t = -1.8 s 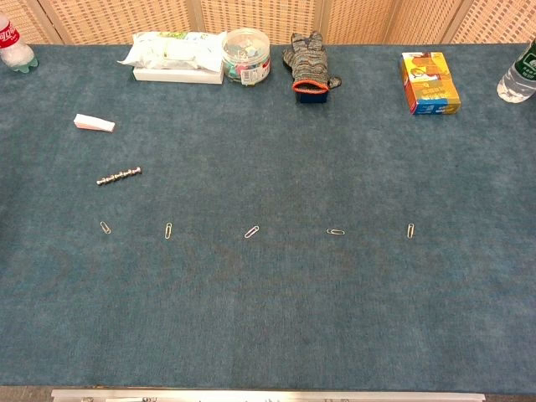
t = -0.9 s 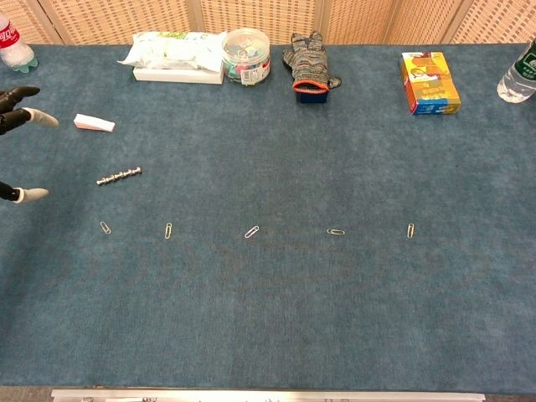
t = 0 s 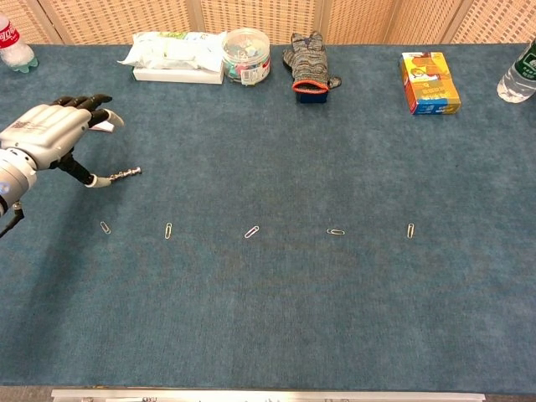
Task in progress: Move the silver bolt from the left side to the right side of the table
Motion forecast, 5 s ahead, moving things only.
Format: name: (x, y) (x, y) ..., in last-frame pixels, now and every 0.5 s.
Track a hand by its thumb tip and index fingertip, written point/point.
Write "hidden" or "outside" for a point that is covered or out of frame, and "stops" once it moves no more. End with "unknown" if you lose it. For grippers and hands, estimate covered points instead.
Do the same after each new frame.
left robot hand: (111, 182)/(123, 126) (109, 181)/(118, 128) (109, 185)/(118, 134) (114, 178)/(122, 127) (118, 173)/(126, 123) (115, 178)/(123, 128) (114, 173)/(120, 124) (114, 174)/(121, 125) (114, 181)/(119, 144) (116, 177)/(118, 156) (116, 173)/(117, 160)

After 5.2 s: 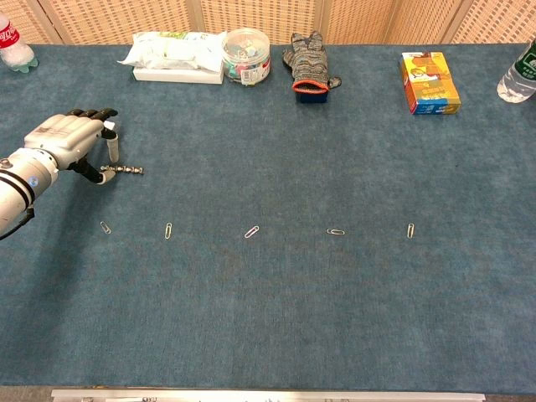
silver beaded bolt: (122, 169) (122, 169) (121, 170) (121, 169) (117, 166) (109, 162) (96, 159) (80, 173) (68, 205) (73, 230) (77, 234)
left robot hand: (115, 173)/(115, 162) (116, 174)/(116, 164) (115, 174)/(112, 167) (114, 175)/(110, 168) (111, 174)/(106, 168) (105, 172)/(99, 166) (93, 171)/(86, 165) (74, 187)/(66, 180) (60, 219)/(53, 212) (65, 244)/(59, 236) (70, 247)/(64, 240)

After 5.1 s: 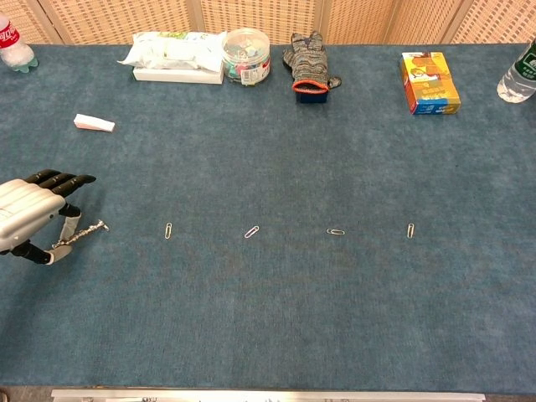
silver beaded bolt: (78, 235) (94, 225) (127, 203) (172, 178) (212, 173) (249, 176) (269, 179) (274, 182) stops
silver paper clip: (104, 225) (121, 216) (153, 193) (197, 170) (236, 167) (271, 171) (290, 178) (295, 188) stops
left robot hand: (71, 248)/(64, 240) (87, 238)/(81, 231) (122, 215)/(115, 207) (167, 190)/(160, 183) (206, 185)/(200, 178) (242, 187)/(237, 179) (256, 183)/(262, 162) (233, 170)/(263, 120) (131, 156)/(148, 122) (1, 178)/(8, 151) outside

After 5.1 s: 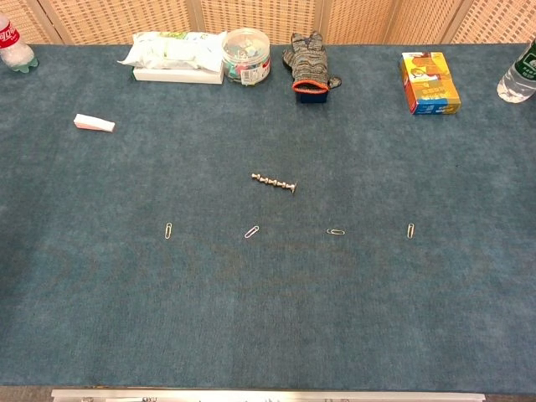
right robot hand: outside outside outside (474, 149)/(457, 81) (412, 140)/(385, 90) (376, 140)/(346, 107) (358, 160)/(328, 142) (345, 169)/(315, 160) (332, 170)/(305, 168) (321, 173)/(296, 175) (314, 178)/(290, 180)

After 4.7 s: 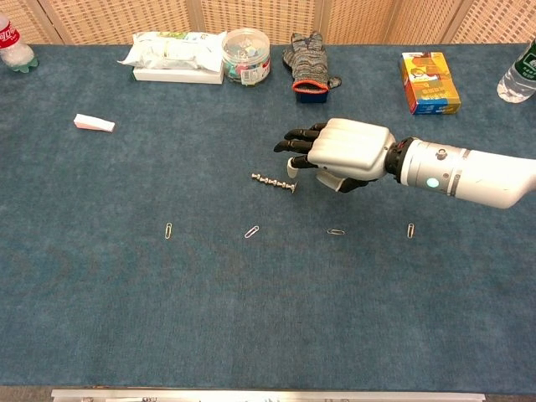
silver beaded bolt: (274, 182) (274, 182) (274, 182) (273, 181) (276, 180) (279, 180) (294, 178) (294, 178) (294, 178) (302, 174) (302, 174)
silver paper clip: (295, 188) (295, 188) (295, 188) (295, 183) (298, 179) (300, 177) (314, 170) (314, 170) (314, 170) (319, 163) (319, 163)
right robot hand: (317, 174)/(292, 177) (312, 181)/(288, 183) (309, 185)/(287, 187) (312, 182)/(290, 184) (316, 177)/(294, 180) (320, 179)/(299, 181) (339, 162)/(318, 163) (337, 168)/(314, 169) (336, 174)/(314, 175) (343, 166)/(322, 166) (348, 161)/(327, 162)

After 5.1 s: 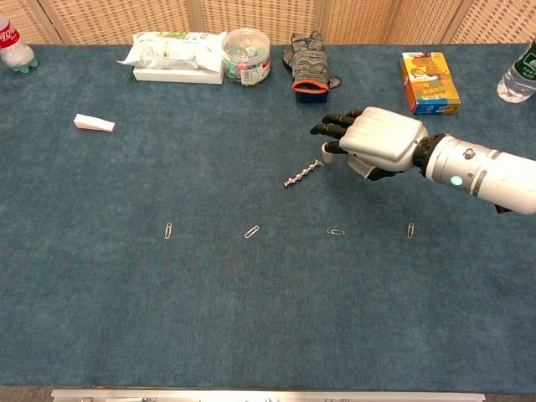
silver paper clip: (319, 163) (318, 162) (316, 158) (314, 153) (314, 151) hidden hidden hidden hidden hidden hidden
right robot hand: (348, 161)/(327, 162) (342, 167)/(322, 167) (337, 162)/(318, 162) (332, 153)/(313, 153) (326, 161)/(302, 152) (316, 171)/(297, 162) (308, 177)/(293, 170) (305, 178)/(291, 171) (305, 181)/(292, 173) stops

